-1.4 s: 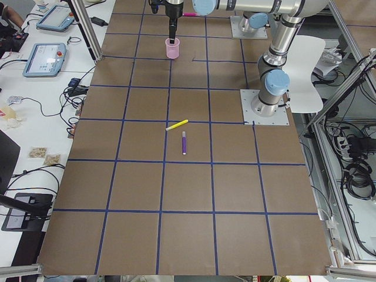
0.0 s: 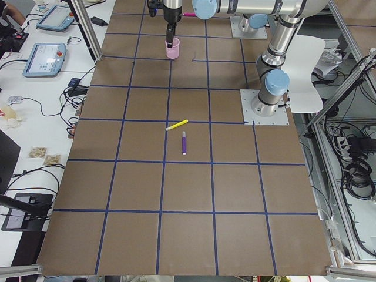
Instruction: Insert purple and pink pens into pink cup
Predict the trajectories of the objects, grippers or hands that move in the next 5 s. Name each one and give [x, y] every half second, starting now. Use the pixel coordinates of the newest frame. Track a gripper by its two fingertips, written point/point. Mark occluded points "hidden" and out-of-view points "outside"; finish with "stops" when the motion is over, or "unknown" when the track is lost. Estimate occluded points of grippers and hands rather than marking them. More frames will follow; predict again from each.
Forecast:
pink pen: [191, 15] [191, 15] [191, 15] [191, 15] [191, 15] [191, 15] [191, 14] [191, 13] [185, 13] [173, 14] [167, 18]
robot's left gripper: [170, 48]/[173, 36] [171, 66]/[178, 54] [173, 96]/[184, 84] [172, 119]/[187, 110] [171, 135]/[187, 130] [173, 145]/[189, 142] [177, 147]/[193, 144] [178, 148]/[193, 146] [183, 148]/[188, 147] [182, 147]/[183, 147] [173, 130]/[174, 130]
robot's right gripper: [169, 1]/outside [169, 1]/outside [169, 3]/outside [173, 11]/[175, 4] [181, 16]/[182, 8] [187, 16]/[187, 10] [187, 17]/[187, 12] [186, 15]/[187, 14] [180, 11]/[180, 10] [167, 12]/[167, 10] [164, 19]/[163, 17]

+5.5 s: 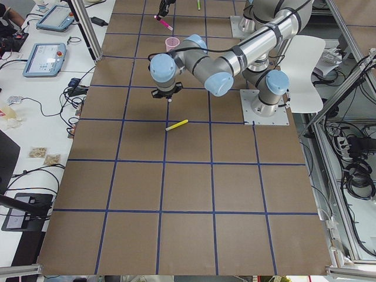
purple pen: [169, 93] [171, 66] [172, 55] [173, 49] [173, 45] [174, 42] [174, 38] [174, 35] [175, 34] [176, 35] [175, 40]
pink pen: [163, 23] [159, 32] [162, 38] [166, 42] [169, 45] [172, 48] stops
robot's left gripper: [168, 98]/[170, 97] [170, 70]/[171, 70] [173, 57]/[174, 57] [174, 56]/[175, 56] [175, 56]/[176, 55] [175, 46]/[176, 45] [175, 37]/[176, 37] [175, 35]/[176, 35] [178, 34]/[179, 34] [176, 35]/[178, 35] [176, 38]/[177, 38]
robot's right gripper: [159, 21]/[159, 19] [153, 29]/[153, 28] [158, 35]/[157, 34] [159, 36]/[159, 35] [157, 25]/[159, 18] [162, 6]/outside outside outside stops

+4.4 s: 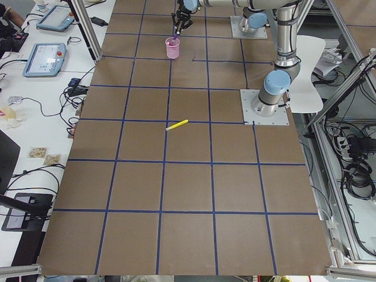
purple pen: [176, 35] [175, 39] [174, 43] [173, 47] stops
robot's left gripper: [177, 35]/[178, 35] [176, 37]/[177, 38] [172, 34]/[179, 37] [163, 22]/[177, 29] [152, 26]/[167, 31] [161, 48]/[173, 43] [176, 51]/[179, 39] [178, 47]/[179, 35] [174, 43]/[175, 31] stops

